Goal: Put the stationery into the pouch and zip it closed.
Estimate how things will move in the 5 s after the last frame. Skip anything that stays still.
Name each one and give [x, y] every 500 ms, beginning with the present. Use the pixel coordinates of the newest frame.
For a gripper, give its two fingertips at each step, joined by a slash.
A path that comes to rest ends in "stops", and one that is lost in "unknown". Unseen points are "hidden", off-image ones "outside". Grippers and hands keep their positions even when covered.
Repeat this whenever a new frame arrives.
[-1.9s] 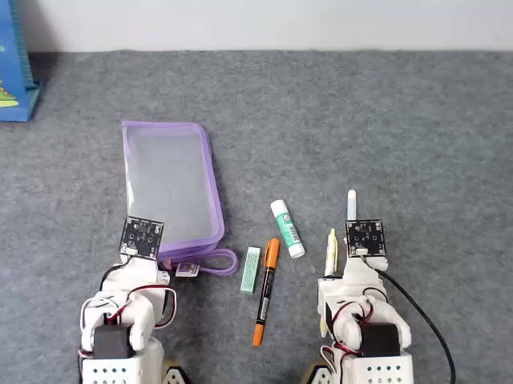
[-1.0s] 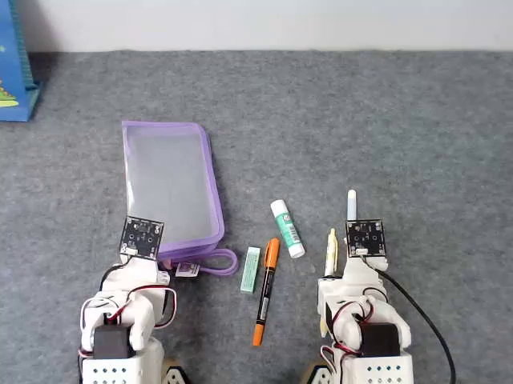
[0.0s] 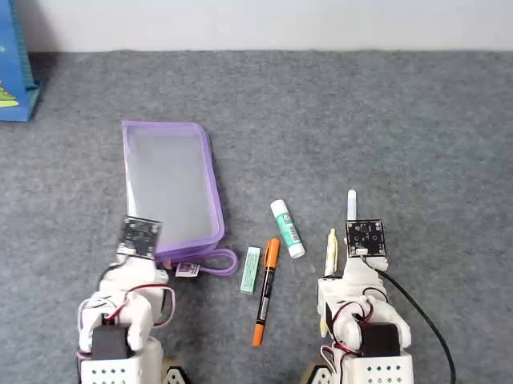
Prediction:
purple mesh zipper pouch: [172, 193] [172, 193] [172, 193] [172, 193] [172, 193] [172, 193] [175, 193] [185, 192] [194, 190] [201, 190] [204, 188]
left gripper: [137, 264]/[145, 266] [81, 274]/[89, 272] [84, 274]/[92, 272] [84, 274]/[92, 272] [84, 274]/[92, 272] [84, 274]/[92, 272] [87, 272]/[96, 271] [103, 265]/[118, 266] [125, 256]/[159, 262] [166, 250]/[209, 268] [167, 247]/[211, 264]
right gripper: [346, 272]/[354, 272] [343, 272]/[351, 272] [323, 271]/[332, 266] [287, 263]/[300, 252] [242, 267]/[259, 249] [216, 267]/[231, 249] [224, 259]/[230, 251] [251, 241]/[258, 235] [256, 227]/[262, 221] [259, 217]/[265, 211] [260, 216]/[266, 210]

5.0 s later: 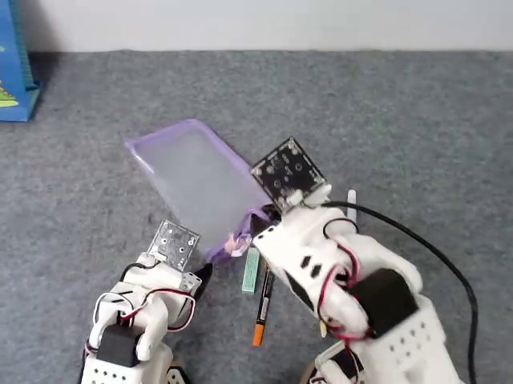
purple mesh zipper pouch: [204, 188] [200, 184] [199, 185] [205, 192] [207, 197] [204, 199] [202, 202] [202, 204] [201, 206] [205, 212] [204, 213]
left gripper: [167, 247]/[211, 264] [157, 243]/[203, 260] [147, 241]/[194, 254] [143, 239]/[192, 253] [142, 238]/[192, 254] [151, 240]/[199, 259] [159, 243]/[205, 265] [160, 243]/[205, 265] [138, 236]/[189, 245] [115, 234]/[166, 233] [114, 234]/[165, 233]
right gripper: [260, 216]/[266, 210] [220, 235]/[227, 227] [216, 246]/[224, 238] [216, 272]/[224, 260] [216, 273]/[224, 261] [210, 264]/[218, 253] [204, 255]/[211, 246] [196, 244]/[204, 232] [229, 235]/[235, 227] [289, 246]/[296, 241] [317, 258]/[329, 246]

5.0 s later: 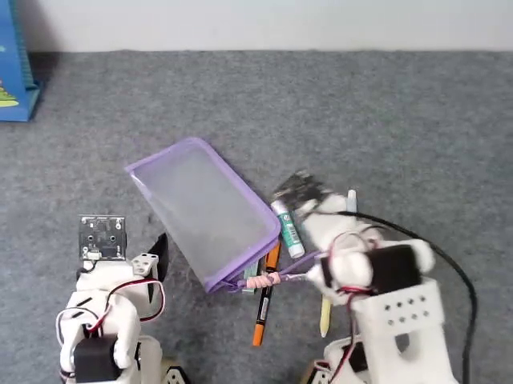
purple mesh zipper pouch: [204, 213] [204, 213] [204, 213] [205, 211] [206, 199] [205, 186] [204, 181] [200, 189] stops
left gripper: [114, 234]/[165, 233] [114, 234]/[165, 233] [114, 234]/[165, 233] [111, 234]/[162, 232] [117, 232]/[166, 232] [143, 226]/[196, 234] [159, 228]/[209, 238] [157, 234]/[206, 250] [153, 233]/[204, 244] [154, 232]/[205, 245] [150, 229]/[201, 238]
right gripper: [317, 258]/[329, 246] [274, 280]/[287, 256] [247, 291]/[259, 266] [244, 283]/[251, 270] [234, 260]/[239, 252] [224, 239]/[230, 231] [213, 242]/[220, 234] [210, 246]/[216, 238] [208, 241]/[215, 233] stops

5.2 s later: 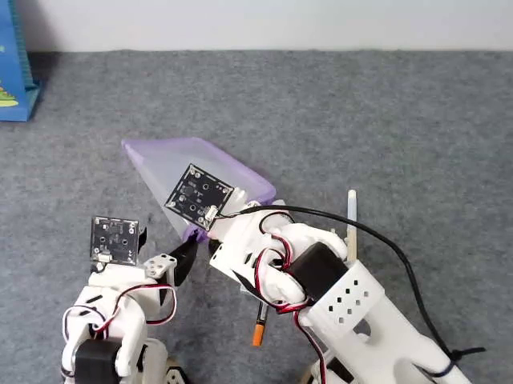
purple mesh zipper pouch: [199, 184] [209, 191] [214, 193] [218, 192] [230, 196] [233, 214] [203, 220] [190, 222] [184, 221] stops
left gripper: [146, 226]/[197, 232] [147, 225]/[166, 227] [147, 225]/[153, 226] [148, 223]/[161, 226] [157, 225]/[177, 229] [181, 242]/[189, 245] [146, 245]/[154, 247] [131, 245]/[138, 246] [124, 246]/[131, 247] [125, 246]/[132, 247] [127, 240]/[135, 241]
right gripper: [211, 242]/[217, 234] [223, 245]/[230, 236] [257, 236]/[264, 228] [278, 231]/[285, 223] [282, 237]/[289, 229] [288, 251]/[299, 242] [295, 241]/[321, 225] [278, 228]/[304, 212] [269, 226]/[295, 212] [274, 228]/[294, 218] [274, 224]/[290, 215]

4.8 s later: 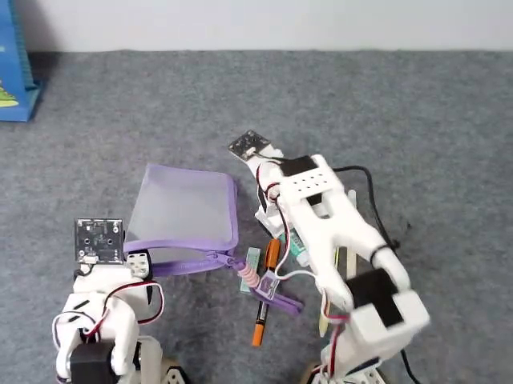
purple mesh zipper pouch: [184, 220] [187, 214] [189, 208] stops
green and white glue stick: [293, 238] [281, 225] [269, 211] [211, 204] [192, 201] [198, 200] [205, 200] [245, 198] [306, 213] [315, 235] [315, 247]
left gripper: [125, 246]/[132, 247] [131, 231]/[138, 232] [136, 216]/[144, 218] [138, 215]/[146, 217] stops
right gripper: [280, 229]/[293, 222] [266, 216]/[286, 206] [252, 202]/[278, 190] [197, 195]/[224, 178] [176, 191]/[202, 174] [178, 190]/[202, 174] [180, 188]/[203, 174] [223, 190]/[244, 178] [286, 202]/[312, 196] [299, 228]/[321, 223] [303, 241]/[321, 236]

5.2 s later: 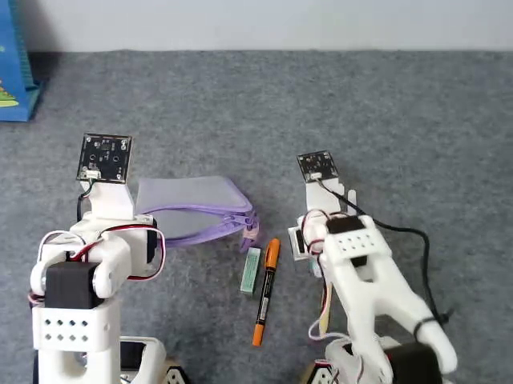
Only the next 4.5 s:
green and white glue stick: [313, 249] [307, 258] [307, 257] [307, 256] [268, 243] [238, 231] [222, 222] [205, 212] [196, 207] [190, 202]
right gripper: [302, 242]/[319, 238] [295, 248]/[319, 243] [296, 245]/[316, 241] [297, 242]/[313, 239] [249, 233]/[270, 220] [215, 224]/[240, 205] [202, 216]/[227, 196] [189, 207]/[215, 187] [181, 201]/[207, 182] [175, 196]/[199, 176]

